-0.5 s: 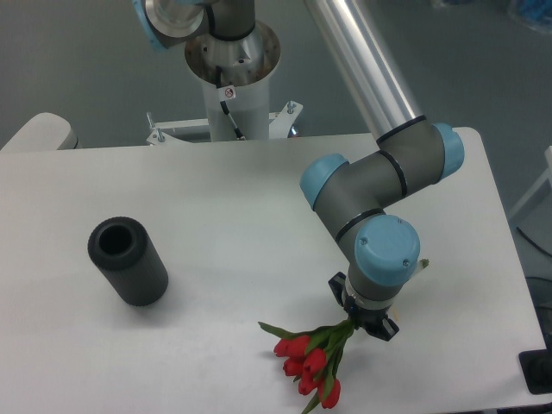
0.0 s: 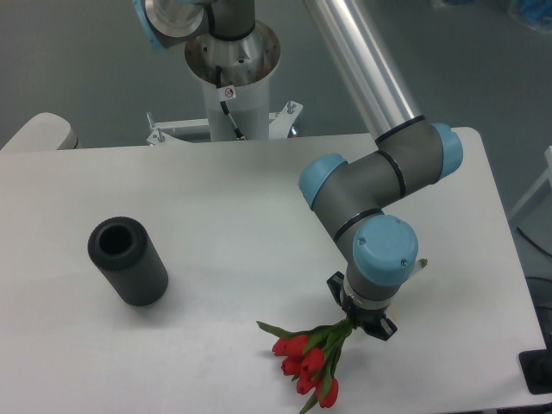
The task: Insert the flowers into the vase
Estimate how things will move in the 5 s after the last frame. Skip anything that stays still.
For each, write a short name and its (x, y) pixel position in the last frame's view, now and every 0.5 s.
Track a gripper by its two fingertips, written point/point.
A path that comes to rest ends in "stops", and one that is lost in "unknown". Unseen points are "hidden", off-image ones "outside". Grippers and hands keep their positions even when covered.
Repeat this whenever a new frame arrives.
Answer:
red tulip bouquet: (333, 342) (305, 341) (278, 341) (202, 336) (127, 331) (75, 301) (59, 237) (52, 201) (48, 191) (54, 199) (67, 216)
gripper: (357, 322)/(356, 321) (340, 321)/(339, 320) (305, 320)/(304, 319) (247, 323)/(247, 322) (180, 319)/(180, 319) (116, 295)/(116, 295) (77, 246)/(77, 246) (77, 220)/(76, 219) (62, 204)/(61, 202) (72, 217)/(71, 215) (88, 236)/(86, 230)

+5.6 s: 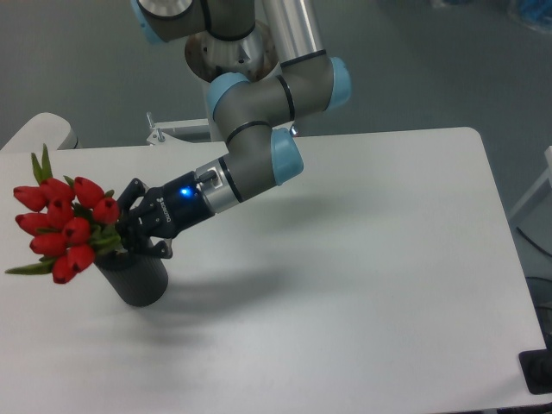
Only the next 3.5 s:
red tulip bouquet: (80, 237) (99, 250) (101, 246) stops
gripper: (101, 253)/(96, 239) (112, 261)/(103, 237) (148, 267)/(125, 219) (193, 267)/(164, 222) (283, 300)/(244, 258) (357, 317)/(312, 282) (395, 311)/(350, 282) (395, 313)/(360, 275)

